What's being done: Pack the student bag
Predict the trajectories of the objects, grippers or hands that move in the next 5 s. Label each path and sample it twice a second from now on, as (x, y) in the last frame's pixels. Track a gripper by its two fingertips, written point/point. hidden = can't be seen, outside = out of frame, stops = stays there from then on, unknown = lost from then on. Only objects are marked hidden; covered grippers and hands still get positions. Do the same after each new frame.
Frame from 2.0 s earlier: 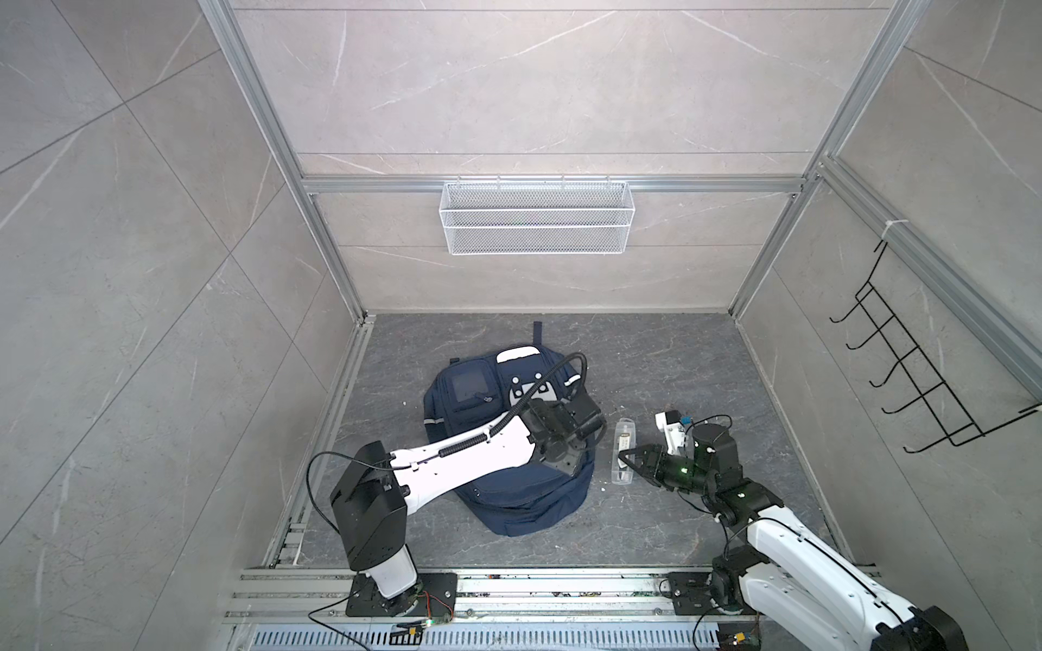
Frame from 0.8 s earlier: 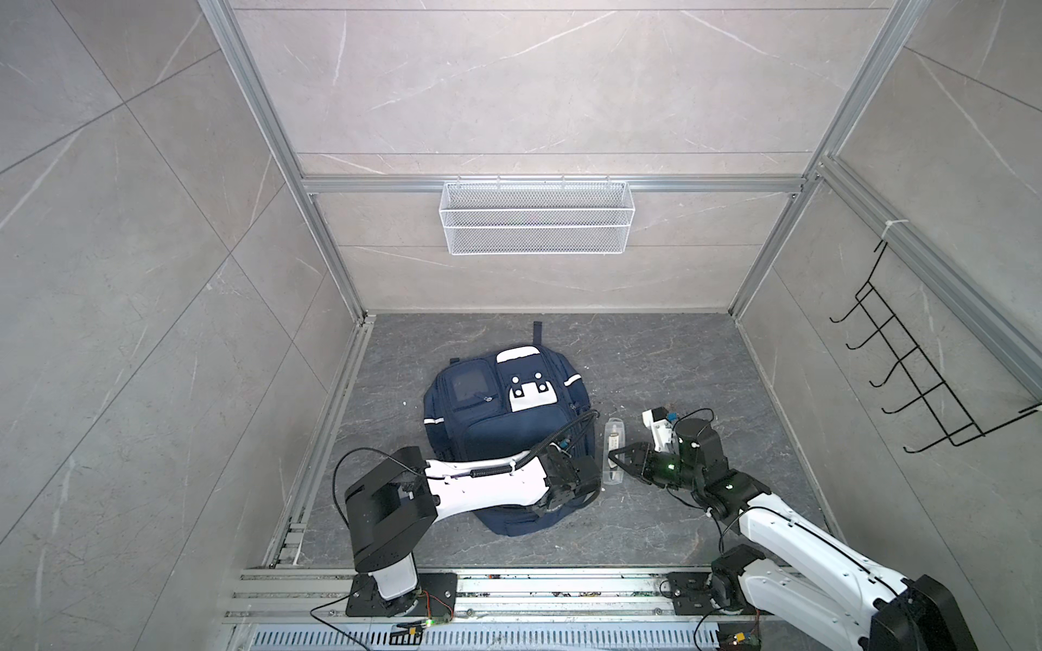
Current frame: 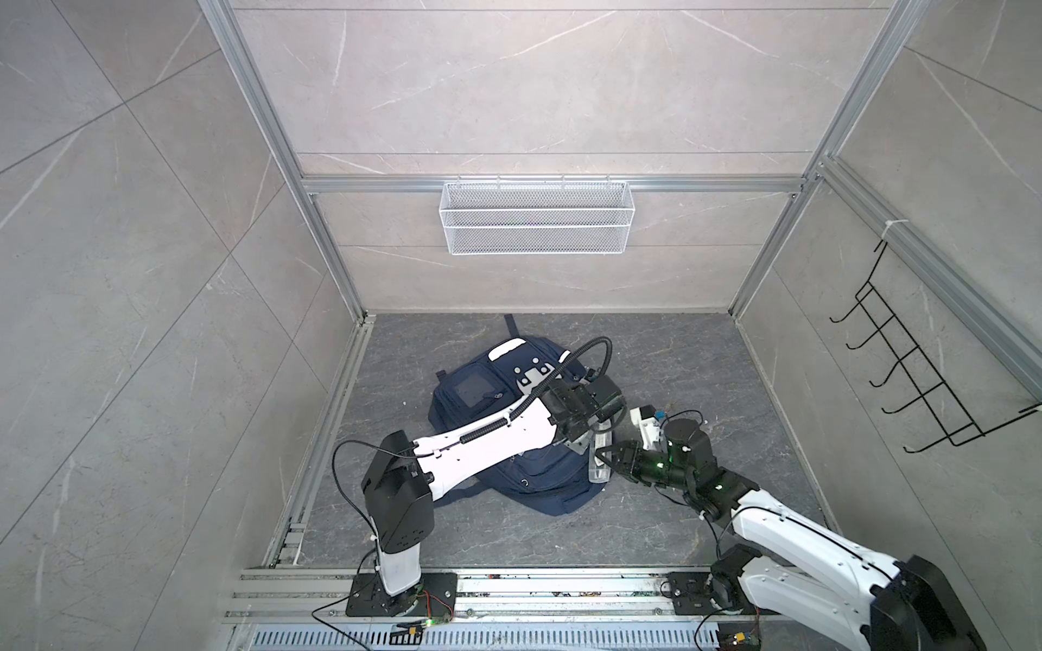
navy blue backpack: (524, 423) (525, 423) (526, 423) (526, 423) (527, 422) (527, 422) (534, 418) (543, 413) stops
clear plastic pencil case: (601, 451) (577, 436) hidden hidden hidden hidden hidden hidden hidden hidden hidden
left gripper: (589, 438)/(583, 443) (580, 428)/(573, 433) (574, 423)/(567, 428) (574, 431)/(568, 436) (507, 446)/(502, 455) (494, 437)/(491, 445) (507, 436)/(504, 443) (521, 434)/(518, 440) stops
right gripper: (597, 451)/(597, 459) (578, 438)/(576, 446) (571, 431)/(568, 440) (589, 443)/(586, 454) (552, 474)/(550, 488) (516, 488)/(514, 503) (543, 478)/(541, 491) (543, 479)/(542, 491) (535, 476)/(534, 489) stops

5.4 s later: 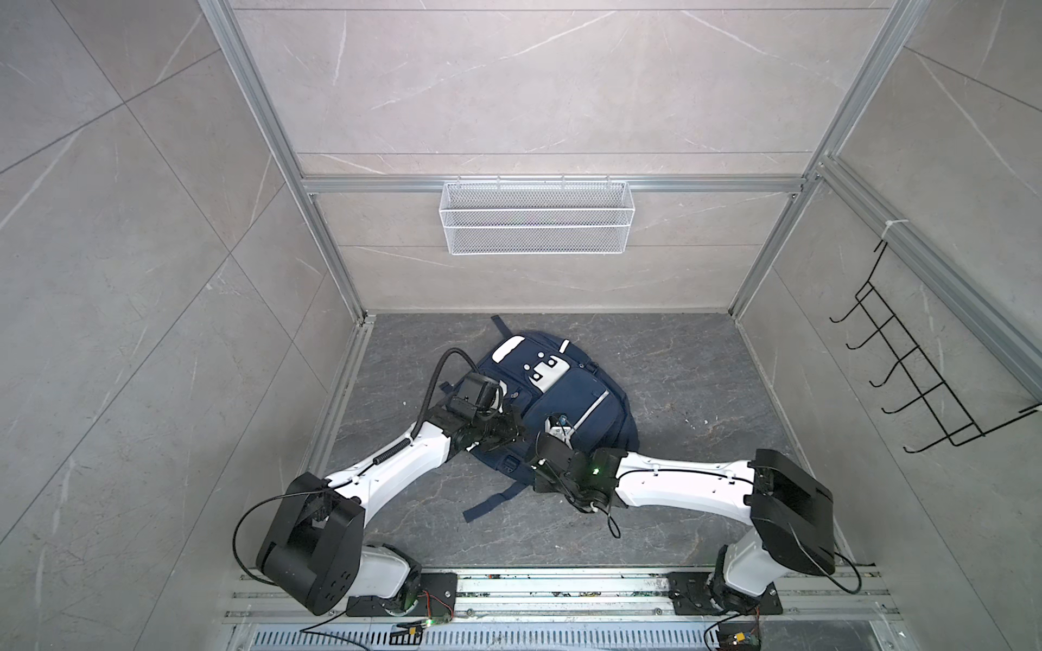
left gripper: (523, 433)/(519, 439) (516, 435)/(512, 442) (510, 435)/(506, 442) (503, 437)/(499, 445) (495, 443)/(490, 453) (490, 448)/(483, 461) (500, 451)/(493, 462) stops
right gripper: (532, 470)/(532, 482) (575, 460)/(575, 471) (589, 460)/(589, 471) (571, 466)/(571, 478) (538, 472)/(539, 485) (511, 477)/(513, 490) (510, 477)/(511, 490) (516, 478)/(516, 492) (566, 461)/(566, 472) (601, 445)/(601, 454) (598, 436)/(598, 444)

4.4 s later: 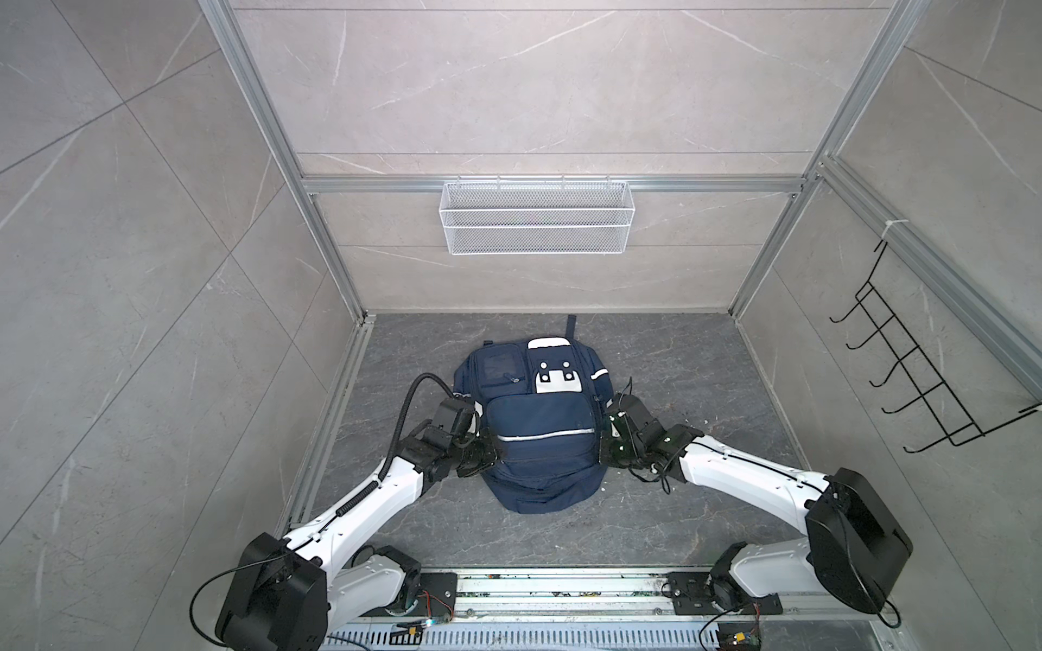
left gripper: (497, 454)/(493, 461) (497, 454)/(493, 461) (497, 454)/(493, 461) (491, 443)/(487, 451) (484, 429)/(478, 439) (485, 439)/(478, 450) (490, 445)/(484, 454) (490, 445)/(485, 454) (491, 446)/(486, 454) (493, 450)/(488, 458) (520, 446)/(515, 455)
right gripper: (602, 448)/(602, 457) (597, 438)/(597, 446) (601, 431)/(601, 439) (592, 443)/(592, 451) (573, 466)/(573, 474) (551, 469)/(551, 477) (542, 472)/(542, 480) (549, 468)/(550, 476) (576, 453)/(576, 463) (584, 455)/(584, 464) (601, 441)/(601, 450)

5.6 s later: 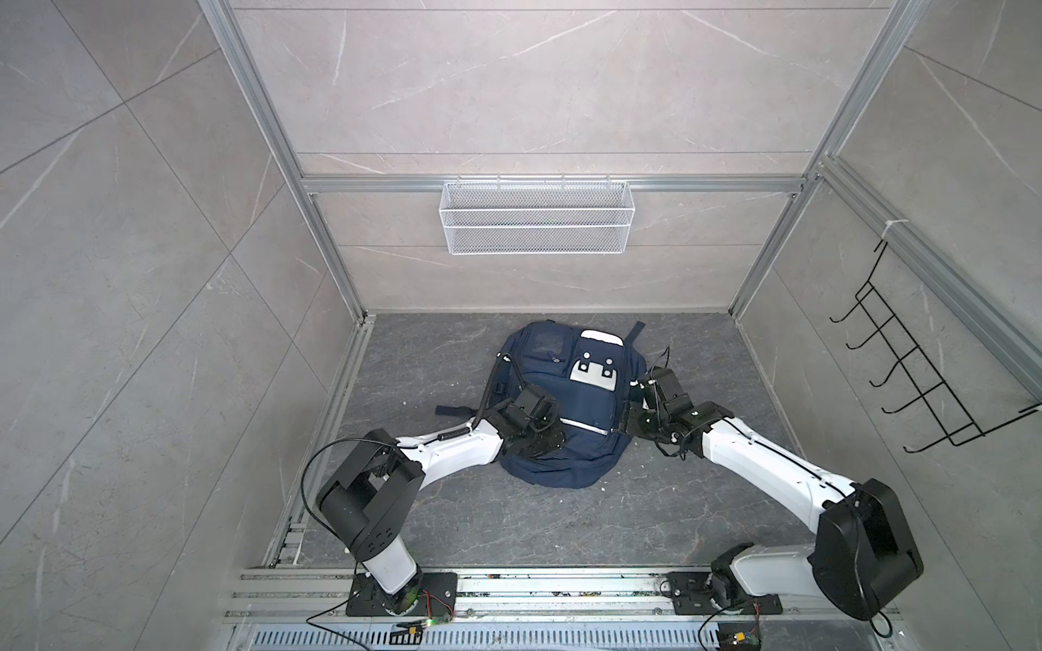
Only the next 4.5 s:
left gripper: (563, 439)/(557, 448) (517, 413)/(519, 431) (473, 398)/(481, 424) (443, 423)/(451, 449) (446, 423)/(451, 451) (448, 423)/(451, 452) (448, 422)/(450, 451) (445, 419)/(447, 448) (441, 412)/(443, 440) (438, 407)/(440, 435)
right gripper: (628, 417)/(628, 426) (648, 402)/(645, 421) (663, 393)/(657, 419) stops

